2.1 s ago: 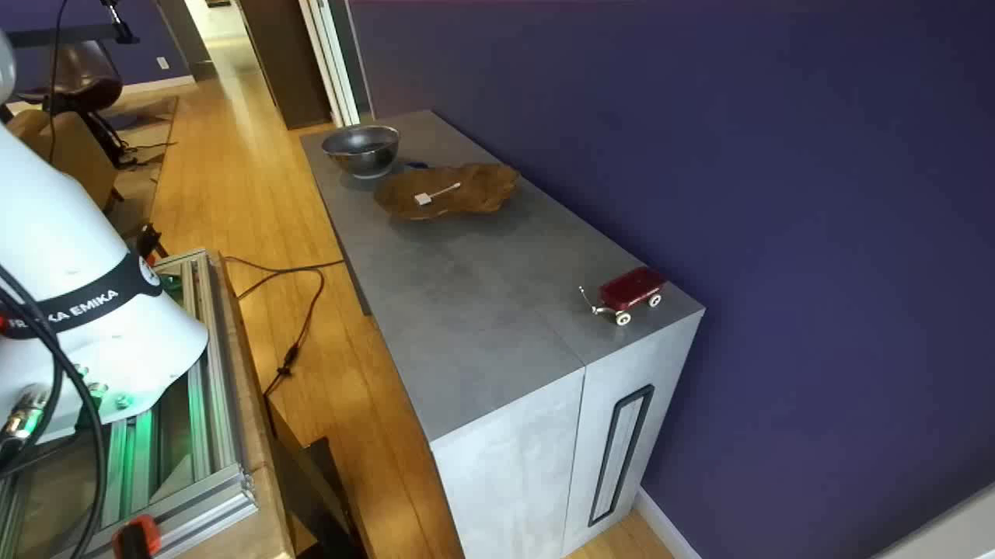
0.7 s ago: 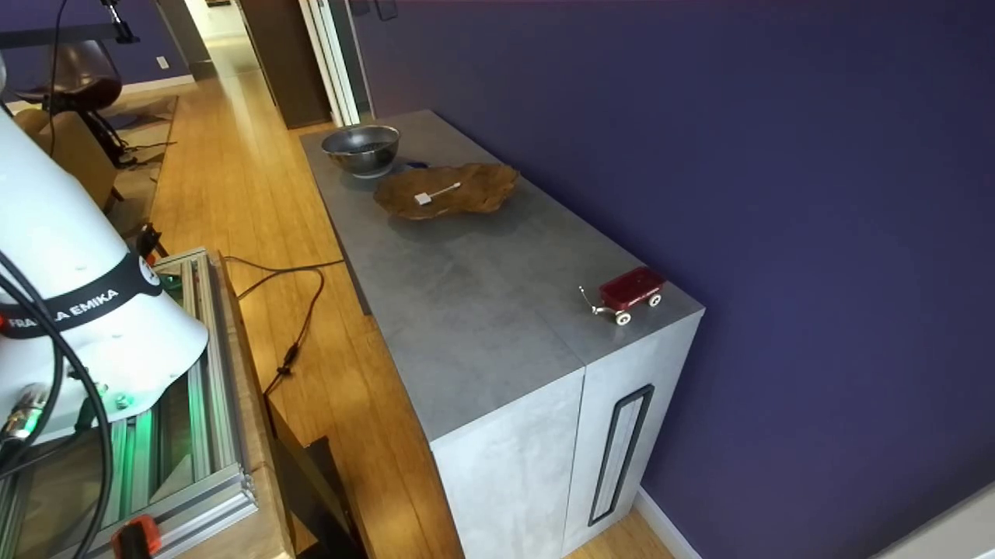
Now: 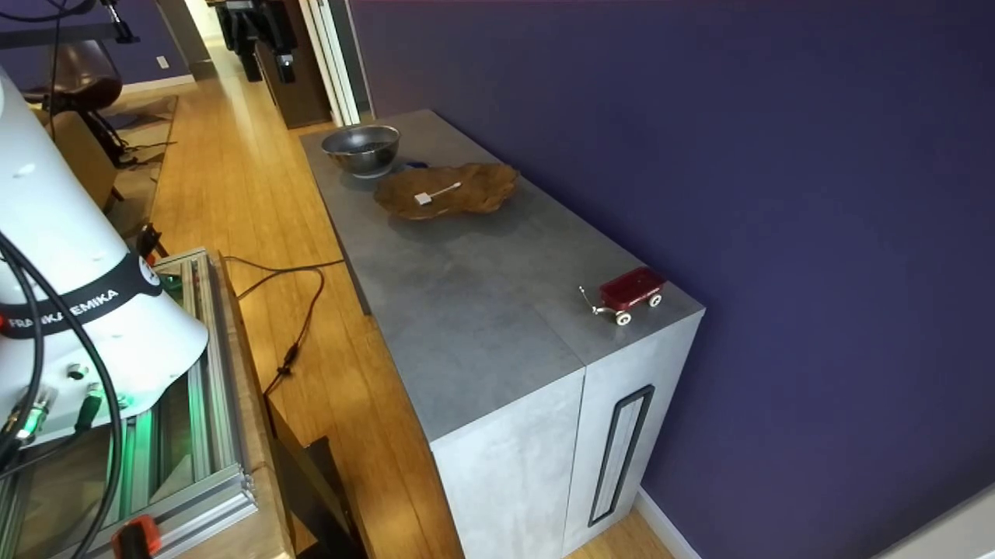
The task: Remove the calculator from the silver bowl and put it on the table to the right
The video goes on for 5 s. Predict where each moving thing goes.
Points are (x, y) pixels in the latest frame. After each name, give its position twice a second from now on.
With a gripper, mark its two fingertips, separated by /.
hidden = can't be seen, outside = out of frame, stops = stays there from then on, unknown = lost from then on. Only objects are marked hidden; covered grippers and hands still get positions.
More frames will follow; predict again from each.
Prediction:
gripper: (290, 82)/(260, 81) (285, 110)/(263, 102) (276, 116)/(257, 103) (279, 117)/(264, 101) (311, 116)/(298, 95) (340, 118)/(325, 99) (361, 139)/(339, 121) (369, 153)/(346, 135) (369, 154)/(347, 137) (360, 159)/(348, 145) (352, 126)/(350, 121)

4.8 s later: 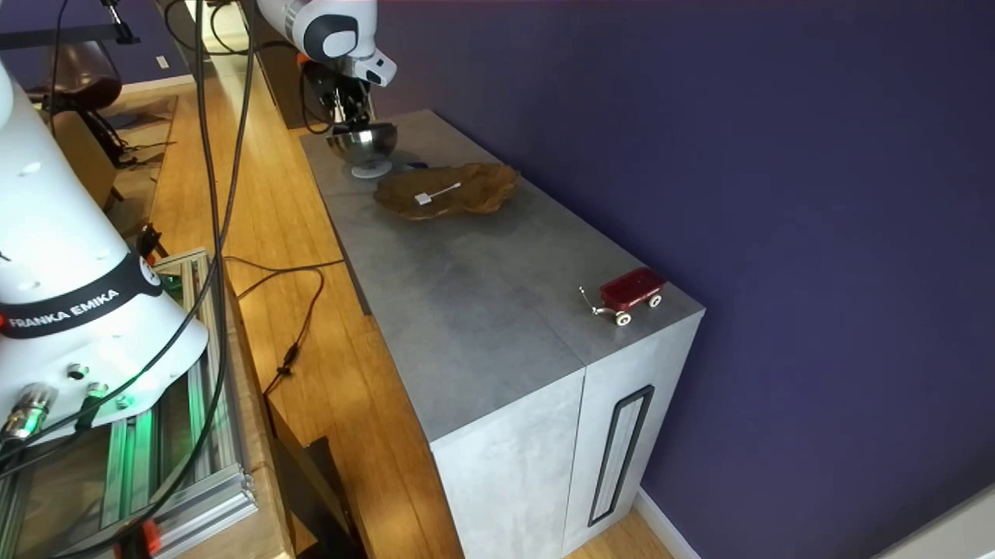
black calculator: (359, 134) (355, 126) (368, 104) (367, 74) (382, 79) (398, 88) (417, 110) (427, 126) hidden hidden hidden
gripper: (356, 137)/(350, 127) (350, 125)/(348, 120) (363, 102)/(362, 96) (364, 69)/(363, 63) (367, 73)/(365, 65) (394, 88)/(393, 80) (422, 117)/(422, 107) (433, 137)/(434, 126) (450, 165)/(450, 153) (478, 189)/(478, 177) (510, 215)/(511, 203)

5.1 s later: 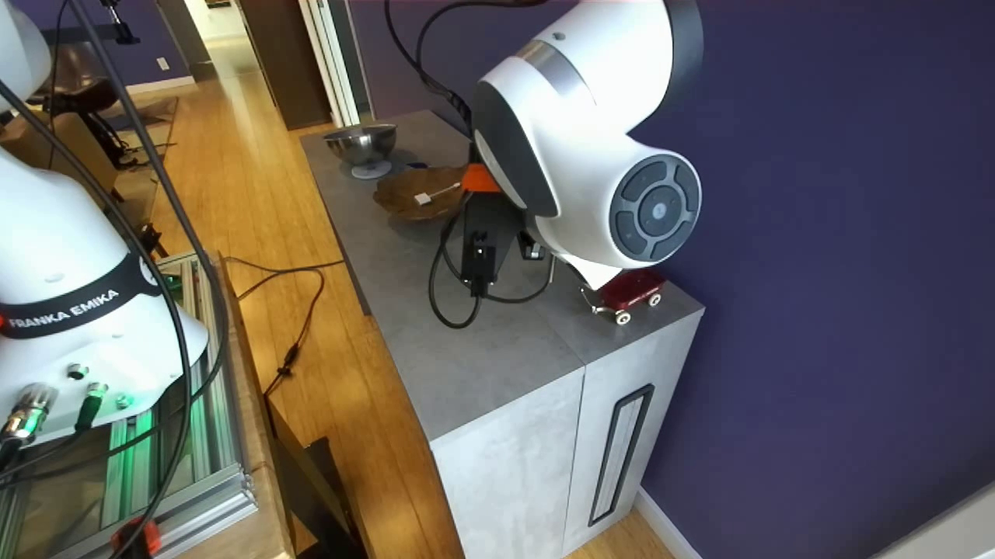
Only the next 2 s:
gripper: (516, 219)/(517, 208) (542, 252)/(543, 242) (547, 267)/(548, 257) (567, 285)/(570, 254) (536, 256)/(538, 197)

